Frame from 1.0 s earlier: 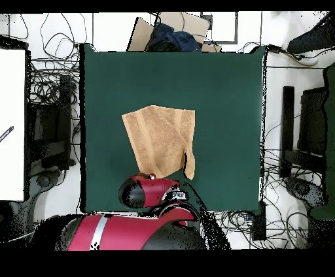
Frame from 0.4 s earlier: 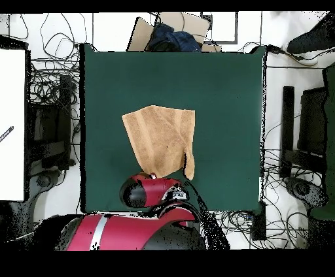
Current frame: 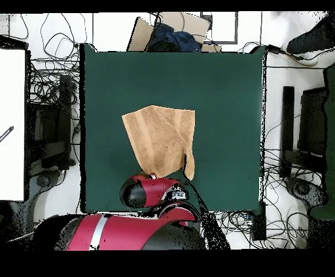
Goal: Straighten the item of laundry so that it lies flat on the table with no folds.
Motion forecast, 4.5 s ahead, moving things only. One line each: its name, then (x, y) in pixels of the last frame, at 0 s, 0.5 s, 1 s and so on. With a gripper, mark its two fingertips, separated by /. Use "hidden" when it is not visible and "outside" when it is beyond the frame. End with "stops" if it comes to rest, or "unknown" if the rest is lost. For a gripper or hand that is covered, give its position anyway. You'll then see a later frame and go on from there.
tan towel: (160, 139) (160, 139) (160, 139) (159, 141) (157, 143) (156, 144) stops
gripper: (147, 175)/(147, 175) (147, 175)/(147, 175) (147, 175)/(147, 175) (139, 176)/(139, 176) (128, 175)/(128, 175) (126, 175)/(126, 175) (118, 177)/(128, 176) (117, 177)/(126, 176) (114, 178)/(123, 177) (116, 176)/(127, 176)

